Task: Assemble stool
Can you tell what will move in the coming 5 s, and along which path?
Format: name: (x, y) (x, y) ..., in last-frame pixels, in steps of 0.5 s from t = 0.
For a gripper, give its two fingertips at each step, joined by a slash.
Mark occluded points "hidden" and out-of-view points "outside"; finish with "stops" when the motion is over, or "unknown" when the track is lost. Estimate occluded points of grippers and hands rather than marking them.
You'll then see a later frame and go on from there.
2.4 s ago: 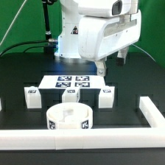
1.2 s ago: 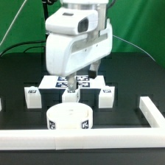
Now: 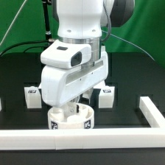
white round stool seat: (71, 118) (71, 118) (104, 121) (124, 121) (129, 120) stops
gripper: (75, 111)/(83, 106) (75, 111)/(83, 106) (105, 114)/(111, 109) (133, 115)/(138, 109) (132, 115)/(138, 109) (127, 118)/(139, 107) (124, 110)/(136, 99) (109, 98)/(129, 90) (99, 93)/(126, 90) (98, 93)/(126, 92) (94, 94)/(122, 94)

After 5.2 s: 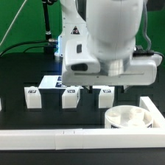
white stool leg: (106, 97) (106, 97) (107, 97) (108, 97) (109, 90) (110, 77) (117, 77) (134, 66) (145, 77) (149, 80) (131, 93)
gripper: (93, 91)/(120, 91) (92, 93)/(119, 93) (95, 98)/(121, 98) (100, 98)/(115, 98) (102, 97)/(114, 97) (103, 74)/(118, 74) (114, 63)/(130, 63) (126, 57)/(143, 56) (140, 64)/(159, 61) (144, 63)/(163, 60) (119, 79)/(137, 76)

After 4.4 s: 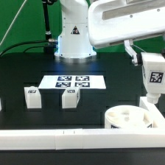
white stool leg: (154, 77) (129, 92) (141, 94) (142, 97) (142, 100) (139, 101) (139, 103) (139, 107) (139, 108) stops
gripper: (143, 63)/(162, 59) (117, 78)/(135, 75) (132, 80)/(149, 77) (131, 86)/(148, 82) (123, 84)/(140, 81) (120, 86)/(137, 82) (128, 90)/(144, 86) (127, 96)/(143, 92) (127, 96)/(144, 92) (119, 98)/(151, 90) (119, 90)/(153, 82)

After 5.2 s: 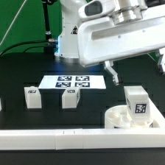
white stool leg: (138, 108) (138, 108) (138, 108) (138, 108) (138, 108) (138, 108) (138, 108) (137, 107) (138, 106) (139, 105) (141, 104)
gripper: (123, 82)/(157, 75) (129, 83)/(161, 72) (123, 85)/(152, 75) (126, 89)/(149, 78) (136, 94)/(143, 82) (145, 103)/(135, 91) (146, 108)/(137, 97) (142, 106)/(137, 99) (137, 106)/(142, 98) (135, 105)/(147, 98) (134, 103)/(152, 101)

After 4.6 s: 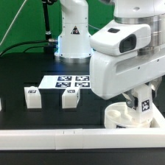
white stool leg: (140, 105) (141, 104) (141, 104) (143, 105) (145, 106) (146, 107) (147, 107) (148, 106) (147, 106) (146, 106) (146, 106)
gripper: (135, 105)/(148, 99) (133, 103)/(151, 101) (133, 102)/(149, 103) (141, 102)/(148, 106) (137, 95)/(160, 99) (138, 87)/outside (141, 90)/outside (142, 94)/(161, 81) (152, 98)/(151, 85) (155, 97)/(140, 87) (153, 103)/(137, 92)

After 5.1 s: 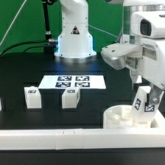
white stool leg: (146, 106) (147, 106) (147, 108) (148, 108) (144, 108) (140, 108) (139, 107) (140, 107) stops
gripper: (153, 102)/(138, 92) (146, 100)/(143, 94) (143, 101)/(149, 96) (139, 101)/(153, 97) (135, 100)/(153, 98) (133, 98)/(149, 99) (136, 96)/(147, 100) (144, 96)/(146, 102) (146, 93)/(147, 103) (144, 83)/outside (137, 80)/outside

